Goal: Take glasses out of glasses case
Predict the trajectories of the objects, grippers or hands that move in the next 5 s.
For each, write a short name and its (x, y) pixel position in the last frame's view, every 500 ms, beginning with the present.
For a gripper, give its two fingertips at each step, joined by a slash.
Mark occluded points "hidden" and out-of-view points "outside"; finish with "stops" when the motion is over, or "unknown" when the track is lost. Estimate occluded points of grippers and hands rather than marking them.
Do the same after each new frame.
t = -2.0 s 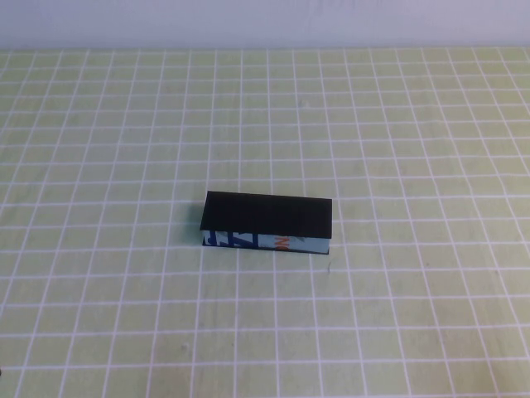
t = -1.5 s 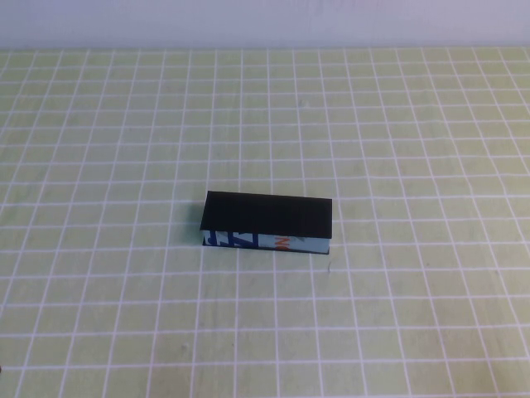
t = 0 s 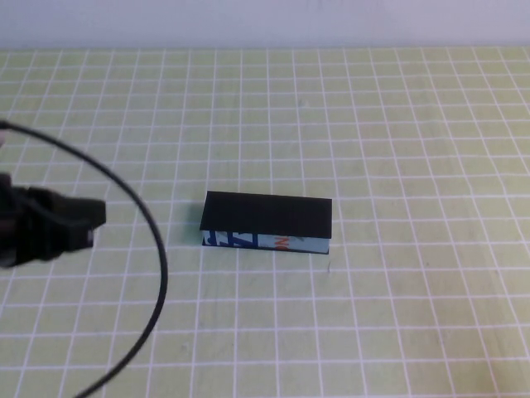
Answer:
robot's left gripper: (98, 211)/(98, 211) (165, 136)/(165, 136) (220, 132)/(220, 132) (235, 159)/(235, 159) (231, 190)/(231, 190) (229, 198)/(229, 198) (232, 193)/(232, 193) stops
robot's right gripper: outside outside outside outside (525, 223)/(525, 223) (366, 218)/(366, 218) (289, 254)/(293, 234) (280, 245)/(283, 222) (277, 241)/(280, 219) (270, 250)/(273, 229) (269, 246)/(271, 226)

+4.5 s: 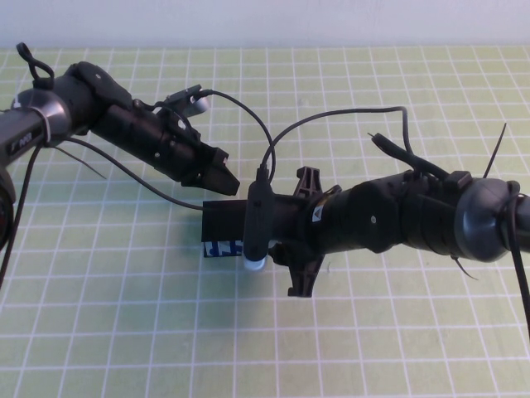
black glasses case with blue printed sides: (266, 226) (264, 225) (263, 223) (262, 221) (262, 220) (262, 220) (262, 220) (262, 218) (263, 215) (264, 211) (265, 210)
robot's left gripper: (235, 190)/(235, 190) (236, 192)/(236, 192) (236, 194)/(236, 194) (236, 191)/(236, 191) (198, 105)/(198, 105) (209, 217)/(209, 217) (222, 215)/(222, 215) (223, 209)/(223, 209) (226, 211)/(226, 211) (228, 220)/(228, 220) (234, 225)/(234, 225)
robot's right gripper: (270, 250)/(273, 229) (269, 246)/(271, 226) (267, 236)/(269, 222) (265, 214)/(265, 212) (262, 204)/(263, 203) (262, 202)/(262, 201) (262, 202)/(262, 201) (252, 188)/(260, 173) (272, 257)/(272, 257) (293, 202)/(293, 202) (295, 182)/(295, 182)

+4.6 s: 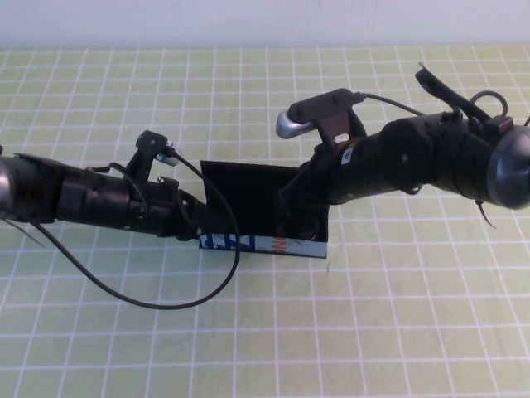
robot's left gripper: (230, 222)/(230, 223) (235, 225)/(235, 225) (230, 196)/(230, 196) (225, 175)/(225, 175) (227, 176)/(227, 176) (228, 178)/(228, 178) (229, 181)/(229, 181) stops
robot's right gripper: (297, 189)/(297, 189) (295, 185)/(295, 185) (296, 191)/(296, 191) (284, 195)/(284, 195) (266, 224)/(270, 205) (264, 233)/(267, 214) (263, 231)/(266, 213) (267, 240)/(270, 222) (256, 220)/(260, 201) (259, 231)/(264, 207) (260, 234)/(265, 210)

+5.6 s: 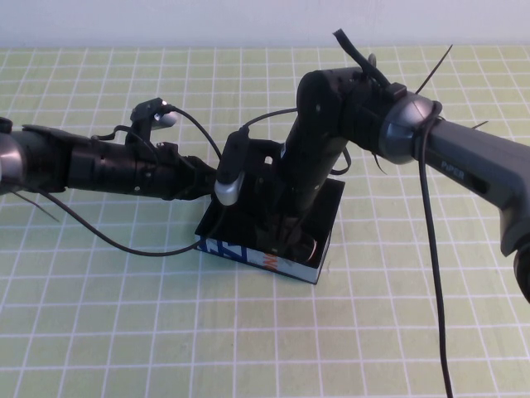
black-framed glasses: (267, 235) (272, 215) (277, 195) (330, 125) (460, 132) (417, 188) (415, 206) stops
robot's left gripper: (231, 184)/(231, 184) (231, 184)/(231, 184) (228, 167)/(228, 167) (207, 111)/(207, 111) (158, 136)/(158, 136) (143, 172)/(144, 172) (139, 168)/(139, 168) (117, 143)/(117, 143) (28, 142)/(29, 142) (2, 286)/(2, 286) outside
robot's right gripper: (262, 247)/(267, 224) (262, 242)/(265, 233) (261, 214)/(262, 209) (324, 121)/(327, 118) (453, 126)/(458, 125) (409, 181)/(413, 182) (394, 201)/(413, 206) (450, 166)/(457, 167) outside outside outside

